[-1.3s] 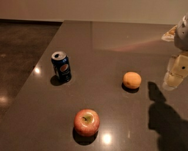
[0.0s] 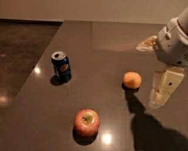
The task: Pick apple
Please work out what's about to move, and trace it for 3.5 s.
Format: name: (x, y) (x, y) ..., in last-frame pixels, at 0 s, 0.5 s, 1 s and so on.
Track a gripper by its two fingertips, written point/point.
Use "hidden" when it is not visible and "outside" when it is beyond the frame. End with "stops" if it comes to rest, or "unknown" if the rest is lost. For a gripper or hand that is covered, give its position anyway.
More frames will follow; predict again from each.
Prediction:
red apple: (87, 123) (87, 123) (87, 123) (87, 123) (87, 123) (86, 122) (86, 122) (88, 111)
robot gripper: (137, 48)/(155, 106) (115, 64)/(136, 130) (99, 76)/(122, 150) (86, 89)/(105, 150) (81, 97)/(96, 148) (80, 101)/(91, 144) (78, 106)/(85, 140) (79, 96)/(85, 126)

